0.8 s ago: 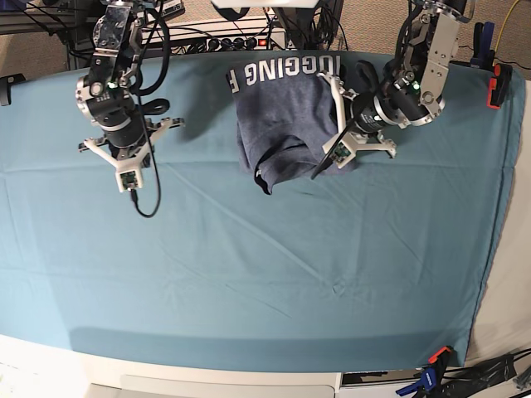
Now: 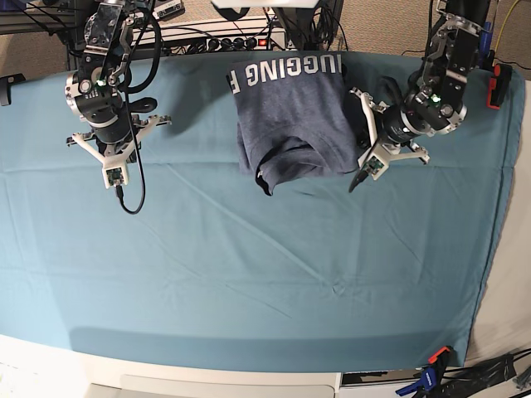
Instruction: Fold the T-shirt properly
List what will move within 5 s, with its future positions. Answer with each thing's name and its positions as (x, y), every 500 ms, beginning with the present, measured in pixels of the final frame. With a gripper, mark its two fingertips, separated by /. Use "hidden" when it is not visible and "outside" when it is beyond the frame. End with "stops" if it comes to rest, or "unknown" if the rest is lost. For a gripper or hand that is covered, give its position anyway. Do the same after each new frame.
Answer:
robot's left gripper: (361, 139)/(360, 138) (333, 139)/(332, 138) (324, 150)/(323, 149) (341, 161)/(340, 161) (440, 151)/(439, 150) (453, 140)/(452, 139) (473, 66)/(472, 65) (458, 7)/(457, 7) outside outside outside
robot's right gripper: (132, 150)/(132, 150) (132, 150)/(132, 150) (132, 150)/(132, 151) (132, 150)/(132, 150) (121, 133)/(121, 133) (91, 123)/(90, 123) (82, 76)/(82, 77) (92, 20)/(91, 20) outside outside outside

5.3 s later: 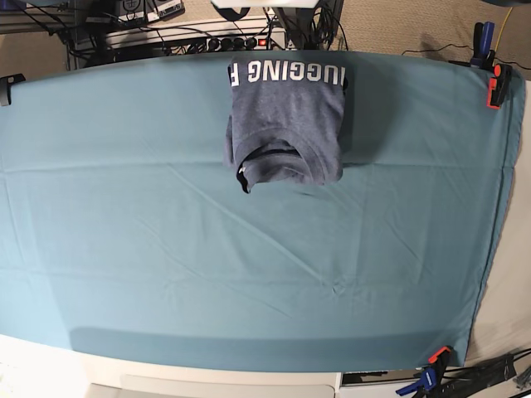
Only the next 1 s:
robot's left gripper: outside outside (351, 18)/(350, 18)
robot's right gripper: outside outside (196, 7)/(196, 7)

